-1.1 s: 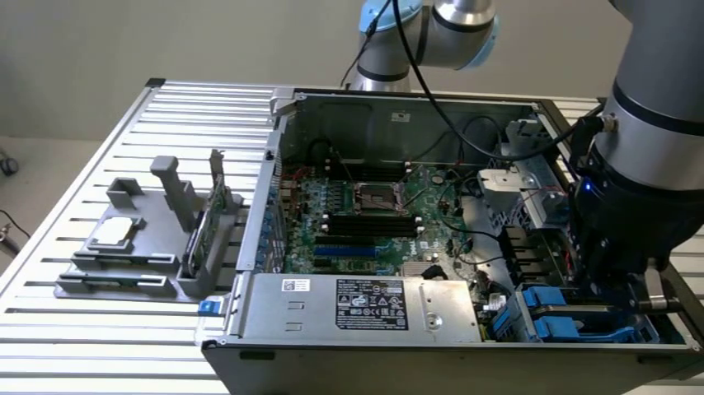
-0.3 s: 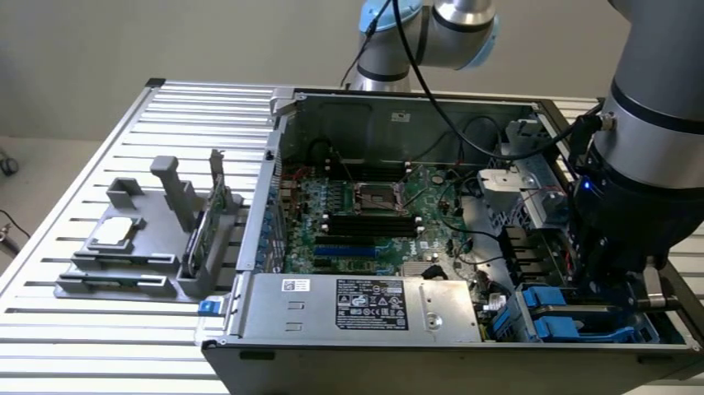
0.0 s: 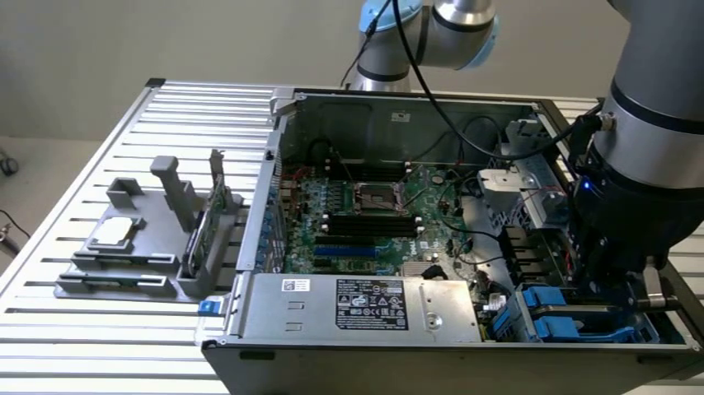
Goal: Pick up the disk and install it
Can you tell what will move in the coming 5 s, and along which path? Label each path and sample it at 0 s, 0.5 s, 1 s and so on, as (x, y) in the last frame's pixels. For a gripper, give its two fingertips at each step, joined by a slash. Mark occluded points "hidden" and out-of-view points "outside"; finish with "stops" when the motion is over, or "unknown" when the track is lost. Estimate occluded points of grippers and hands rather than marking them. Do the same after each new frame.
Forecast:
gripper: (586, 294)/(584, 288) (586, 295)/(583, 289) (585, 295)/(582, 289) (584, 296)/(582, 290) (584, 297)/(581, 291) (586, 297)/(581, 288) (595, 292)/(588, 278) (587, 289)/(580, 275) (577, 287)/(571, 273) (570, 285)/(563, 271) (563, 278)/(561, 274)

